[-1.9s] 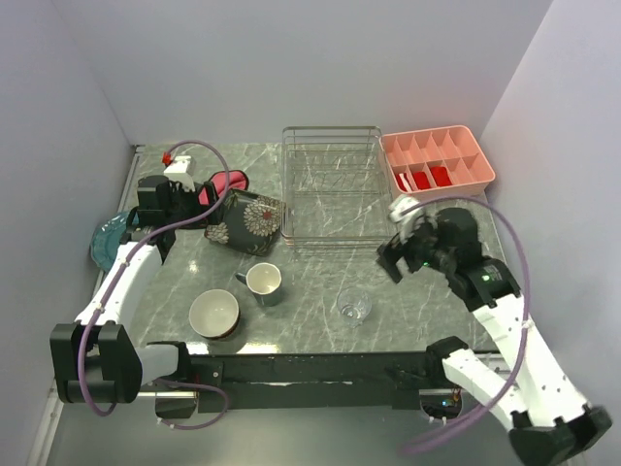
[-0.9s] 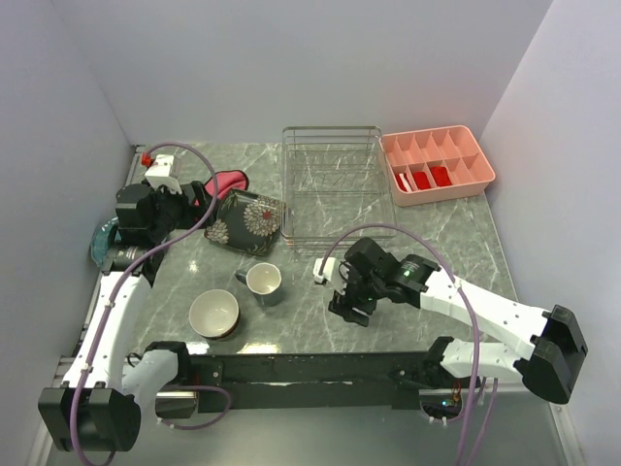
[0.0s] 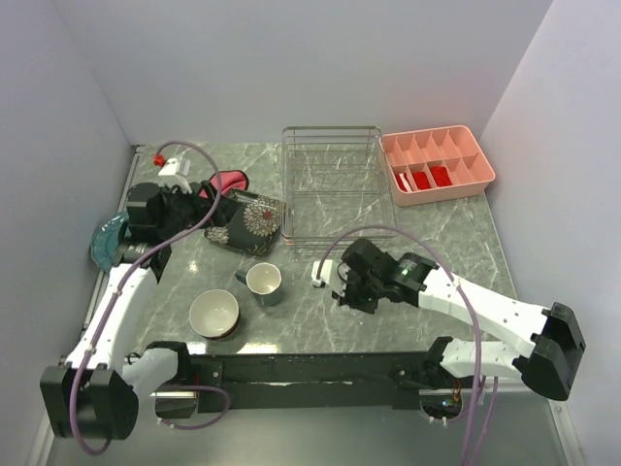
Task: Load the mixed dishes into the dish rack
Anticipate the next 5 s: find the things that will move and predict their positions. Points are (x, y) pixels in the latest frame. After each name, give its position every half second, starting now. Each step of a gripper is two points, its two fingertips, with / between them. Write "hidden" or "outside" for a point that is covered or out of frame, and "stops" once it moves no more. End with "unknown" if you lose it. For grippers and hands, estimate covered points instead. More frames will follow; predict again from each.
clear drinking glass: (350, 301) (331, 179) (326, 171) (319, 160) (318, 157) (319, 158) (320, 161) (320, 164) (316, 165) (315, 169) (315, 172)
robot's left gripper: (216, 202)/(241, 203) (269, 152)/(275, 146) (291, 158)/(295, 149) (302, 168)/(306, 159) (306, 168)/(308, 162) (306, 170)/(308, 163) (306, 170)/(310, 160) (309, 171)/(311, 162) (316, 177)/(318, 169) (303, 177)/(305, 167) (305, 180)/(307, 169)
robot's right gripper: (352, 304)/(352, 304) (347, 178)/(347, 178) (325, 161)/(325, 161) (326, 147)/(326, 147) (325, 144)/(325, 144) (324, 145)/(324, 145) (329, 149)/(329, 149) (327, 151)/(327, 151) (325, 151)/(325, 151) (324, 158)/(324, 158) (324, 160)/(324, 160)

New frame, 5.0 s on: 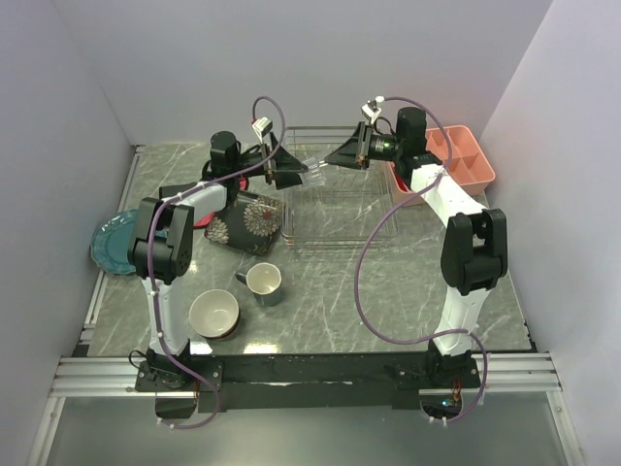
clear drinking glass: (315, 172) (315, 172) (312, 174) (305, 170) (295, 163) (286, 149) (284, 140) (287, 143) (291, 153) (295, 167) (299, 181)
wire dish rack: (337, 189) (337, 189) (337, 189) (337, 189) (337, 189) (337, 189) (337, 189) (337, 189) (337, 194) (339, 208) (340, 222)
robot's left gripper: (306, 181)/(308, 169) (309, 182)/(311, 173) (303, 180)/(306, 173) (286, 176)/(296, 173) (279, 166)/(290, 165) (267, 147)/(280, 149) (264, 129)/(278, 135) (269, 140)/(283, 146) (267, 143)/(282, 149) (264, 130)/(280, 141) (292, 154)/(304, 173)
robot's right gripper: (324, 160)/(324, 160) (324, 159)/(324, 159) (329, 168)/(332, 172) (350, 185)/(358, 180) (348, 238)/(350, 222) (346, 249)/(345, 243) (347, 272)/(347, 272) (352, 270)/(349, 255) (343, 244)/(342, 233) (349, 260)/(349, 260) (349, 286)/(346, 274)

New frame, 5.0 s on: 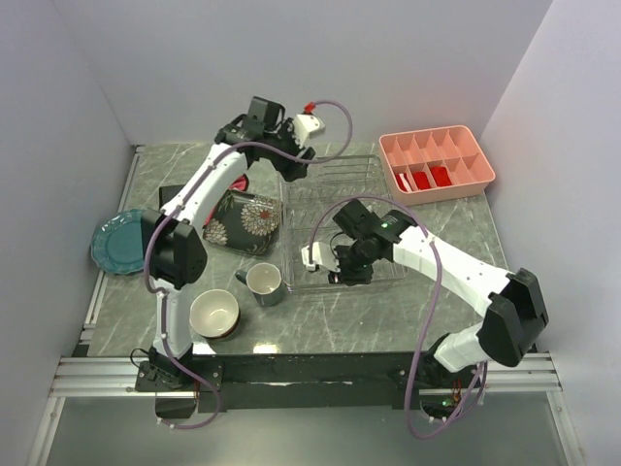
clear drinking glass: (300, 183) (300, 185) (301, 185) (302, 189) (302, 190) (303, 190) (304, 190) (305, 190) (306, 190) (307, 193) (309, 196)
wire dish rack: (341, 223) (341, 223) (341, 222) (341, 222) (341, 222) (341, 222) (341, 222) (341, 222) (341, 222) (342, 227) (343, 236)
robot's left gripper: (293, 156)/(305, 174) (294, 160)/(305, 179) (293, 154)/(305, 172) (292, 167)/(304, 184) (293, 166)/(305, 184) (292, 162)/(308, 183) (296, 164)/(308, 181) (303, 167)/(312, 184) (313, 166)/(320, 184) (317, 169)/(317, 190) (326, 176)/(324, 197)
robot's right gripper: (349, 285)/(347, 273) (356, 283)/(353, 270) (358, 284)/(356, 271) (358, 284)/(357, 270) (358, 284)/(357, 271) (360, 281)/(359, 268) (360, 281)/(359, 268) (359, 283)/(358, 270) (359, 283)/(358, 271) (360, 282)/(360, 269) (372, 208)/(379, 199)

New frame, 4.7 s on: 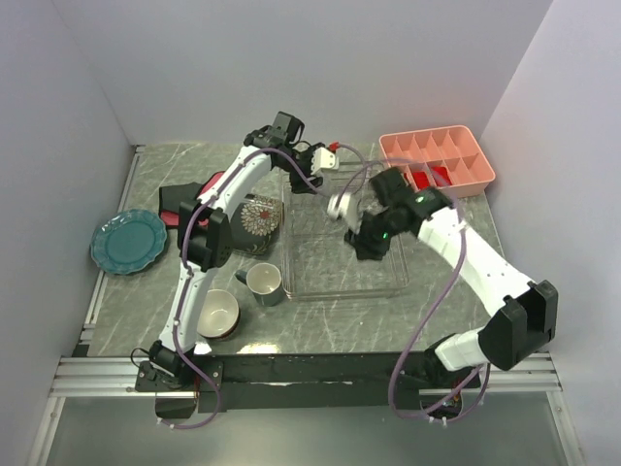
clear drinking glass: (307, 194) (310, 197) (315, 202) (324, 206) (328, 205) (333, 203) stops
wire dish rack: (343, 230) (343, 240) (344, 249) stops
robot's left gripper: (320, 173)/(318, 193) (328, 179)/(325, 199) (332, 189)/(325, 210) (343, 195)/(334, 220) (333, 169)/(331, 200) (307, 167)/(312, 197) (255, 169)/(283, 180) (242, 180)/(272, 184) stops
robot's right gripper: (359, 259)/(361, 247) (373, 217)/(380, 210) (372, 219)/(379, 213) (372, 221)/(379, 215) (372, 221)/(379, 214) (358, 216)/(365, 208) (332, 213)/(338, 201) (324, 216)/(330, 201) (318, 217)/(324, 201) (318, 205)/(322, 197) (320, 202)/(330, 185)

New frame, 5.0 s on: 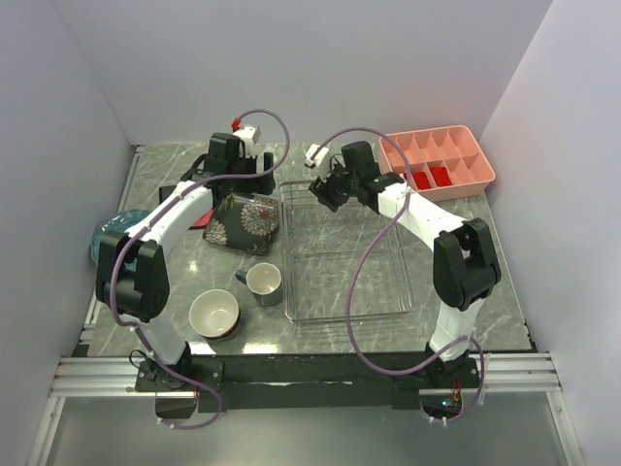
clear drinking glass: (335, 203) (338, 202) (344, 208) stops
robot's left gripper: (246, 181)/(274, 185) (247, 182)/(276, 186) (252, 182)/(279, 186) (252, 183)/(280, 186) (254, 184)/(281, 188) (256, 182)/(283, 185) (256, 182)/(283, 185) (260, 185)/(286, 188) (271, 182)/(296, 186) (271, 181)/(296, 185) (281, 184)/(306, 189)
robot's right gripper: (320, 201)/(330, 185) (324, 196)/(334, 182) (335, 210)/(347, 194) (337, 203)/(352, 187) (335, 193)/(351, 178) (335, 208)/(356, 189) (342, 207)/(358, 192) (343, 206)/(357, 190) (346, 207)/(358, 192) stops

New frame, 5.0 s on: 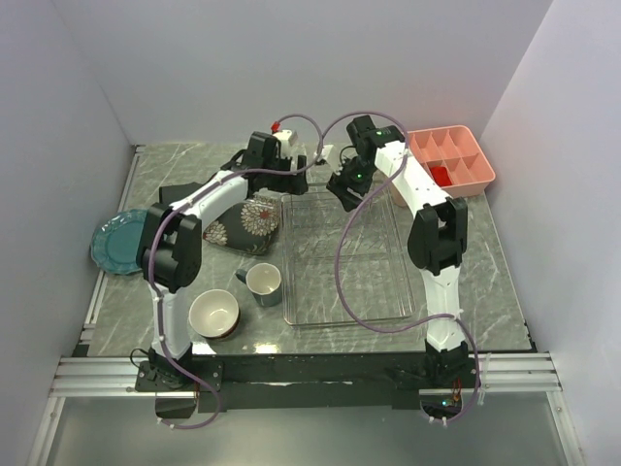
grey-blue mug: (263, 283) (263, 283) (263, 283) (263, 283) (263, 283) (263, 283) (265, 285) (266, 246) (268, 178) (275, 136) (286, 117)
robot's left gripper: (282, 184)/(307, 189) (277, 181)/(303, 184) (267, 161)/(295, 165) (224, 179)/(245, 201) (254, 273)/(251, 303) (265, 279)/(264, 301) (268, 295)/(267, 300) (242, 256)/(242, 257) (259, 165)/(259, 165) (256, 101)/(256, 101) (274, 91)/(274, 91)
robot's right gripper: (348, 211)/(354, 193) (343, 217)/(353, 193) (348, 203)/(362, 177) (366, 211)/(391, 185) (363, 218)/(390, 197) (376, 217)/(407, 198) (374, 220)/(404, 202) (367, 214)/(395, 197) (348, 176)/(374, 167) (311, 144)/(331, 154) (285, 106)/(302, 119)

